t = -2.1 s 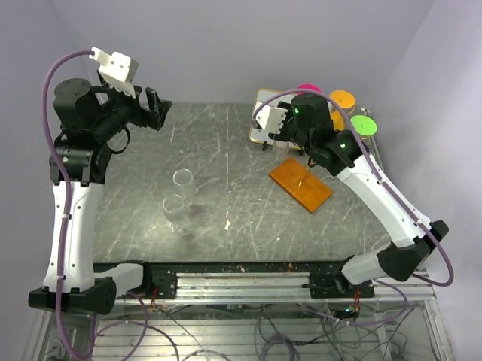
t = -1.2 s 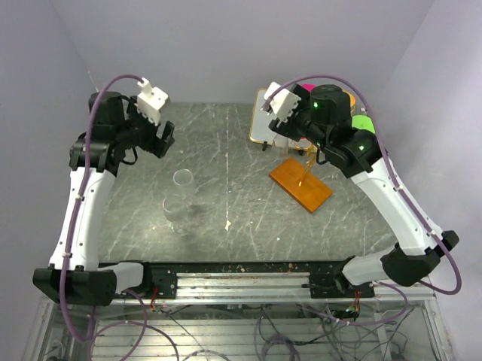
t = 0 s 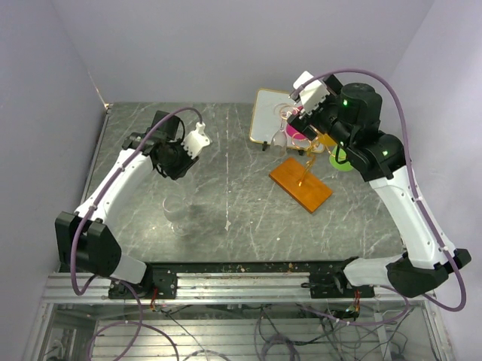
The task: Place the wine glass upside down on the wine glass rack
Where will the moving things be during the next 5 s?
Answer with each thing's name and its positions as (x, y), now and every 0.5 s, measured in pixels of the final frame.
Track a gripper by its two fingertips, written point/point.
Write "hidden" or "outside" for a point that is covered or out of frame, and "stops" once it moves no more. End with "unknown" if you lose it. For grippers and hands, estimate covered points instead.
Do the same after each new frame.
clear wine glass: (185, 187) (184, 182) (186, 166) (199, 140) (210, 117) (212, 109) (212, 108) (213, 109) (217, 111) (236, 128) (263, 152)
robot's left gripper: (182, 170)/(185, 176) (184, 174)/(184, 174) (181, 157)/(181, 157) (187, 128)/(187, 128) (191, 101)/(191, 101) (193, 97)/(193, 97) (192, 96)/(192, 96) (192, 95)/(192, 95) (192, 99)/(194, 101) (170, 91)/(190, 114) (162, 88)/(188, 114)
robot's right gripper: (302, 116)/(326, 90) (302, 119)/(324, 94) (305, 119)/(327, 94) (282, 114)/(298, 94) (264, 107)/(274, 94) (245, 113)/(252, 105) (243, 111)/(248, 106) (243, 109)/(246, 105) (246, 105)/(247, 105) (264, 100)/(265, 99) (280, 115)/(281, 113)

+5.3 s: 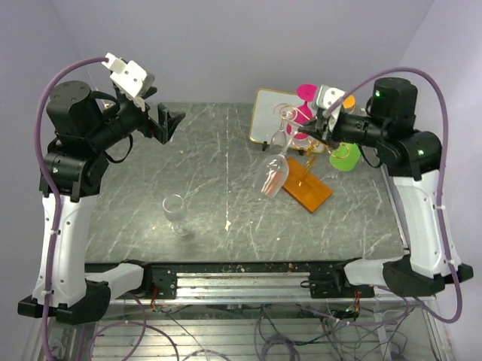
clear wine glass: (277, 166) (310, 178) (308, 172) (303, 165) (292, 163) (289, 167) (291, 168) (294, 171) (295, 173) (296, 171) (299, 169)
robot's left gripper: (158, 90)/(185, 113) (151, 91)/(179, 110) (152, 91)/(179, 110) (152, 91)/(179, 110) (152, 91)/(179, 110) (153, 94)/(180, 113) (155, 98)/(181, 117) (157, 98)/(182, 117) (158, 99)/(183, 118) (159, 102)/(183, 120) (159, 103)/(183, 121)
robot's right gripper: (299, 128)/(300, 126) (331, 143)/(332, 141) (327, 139)/(327, 137) (318, 132)/(319, 130) (305, 130)/(306, 128) (299, 134)/(299, 132) (301, 135)/(302, 133) (310, 138)/(310, 136) (310, 140)/(310, 138) (310, 144)/(311, 140) (316, 147)/(318, 140)

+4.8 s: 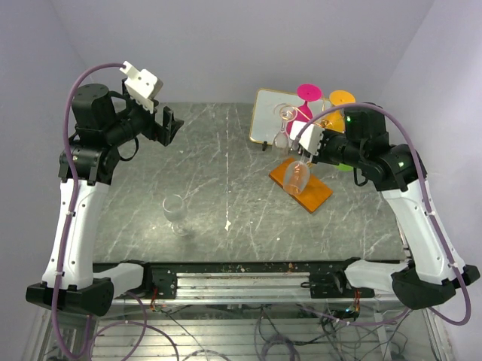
clear wine glass: (175, 213) (175, 213) (175, 213) (176, 210) (176, 200) (177, 191) (182, 174) (200, 137) (208, 123) (216, 110) (222, 102)
robot's left gripper: (159, 103)/(183, 121) (157, 112)/(180, 131) (160, 163)/(171, 186) (169, 188)/(175, 203) (174, 193)/(176, 200) (174, 194)/(174, 194) (173, 163)/(173, 163) (187, 120)/(187, 120) (198, 93)/(198, 93) (202, 91)/(202, 91) (203, 92)/(203, 92)
robot's right gripper: (314, 146)/(315, 140) (318, 150)/(321, 139) (320, 158)/(329, 134) (321, 157)/(331, 133) (322, 157)/(332, 132) (323, 157)/(333, 132) (324, 146)/(336, 120) (294, 130)/(304, 107) (267, 109)/(276, 98) (256, 110)/(262, 106) (254, 108)/(257, 106)

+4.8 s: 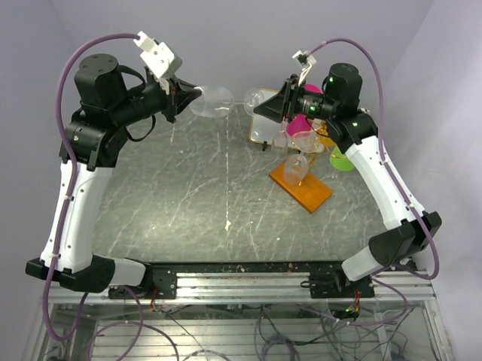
clear wine glass: (221, 102) (223, 103) (229, 107) (252, 127) (284, 155) (316, 183) (334, 181) (339, 172) (335, 167) (331, 166) (326, 165)
robot's left gripper: (202, 91)/(202, 91) (203, 93)/(203, 93) (202, 93)/(208, 101) (184, 85)/(202, 111) (180, 90)/(200, 117) (180, 95)/(200, 121) stops
robot's right gripper: (254, 109)/(258, 106) (255, 105)/(256, 105) (260, 101)/(260, 101) (275, 107)/(276, 106) (300, 132)/(301, 130) (348, 151)/(349, 150) (371, 158)/(372, 156) (369, 147)/(370, 145) (359, 137)/(360, 135) (350, 132)/(350, 131) (345, 132)/(345, 130)

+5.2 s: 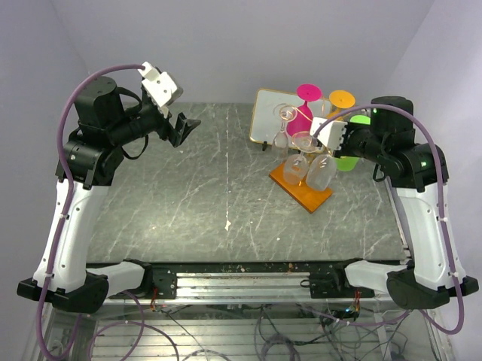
clear wine glass: (325, 165) (325, 167) (327, 170) (330, 173) (332, 176) (331, 177) (331, 174) (332, 172) (330, 169) (330, 166) (332, 166)
robot's right gripper: (344, 133)/(345, 132) (343, 135)/(343, 134) (345, 138)/(346, 137) (351, 141)/(351, 140) (353, 146)/(353, 144) (351, 147)/(351, 145) (349, 149)/(351, 145) (351, 151)/(353, 144) (353, 153)/(355, 146) (354, 156)/(358, 146) (360, 162)/(368, 144)

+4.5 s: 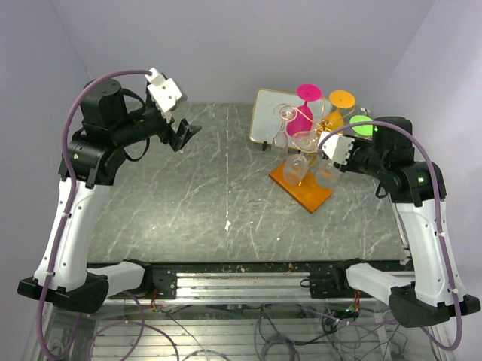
robot's left gripper: (184, 100)/(202, 127) (184, 100)/(201, 128) (171, 102)/(193, 126) (146, 98)/(177, 112) (132, 102)/(163, 108) (129, 101)/(160, 107) (132, 107)/(163, 114) (129, 107)/(160, 116) (122, 109)/(155, 117) (117, 113)/(151, 120) (118, 114)/(151, 120)
robot's right gripper: (355, 156)/(358, 146) (360, 163)/(369, 143) (372, 163)/(394, 136) (381, 134)/(416, 113) (369, 114)/(408, 103) (367, 111)/(405, 104) (374, 113)/(414, 108) (376, 128)/(416, 125) (382, 131)/(424, 130) stops

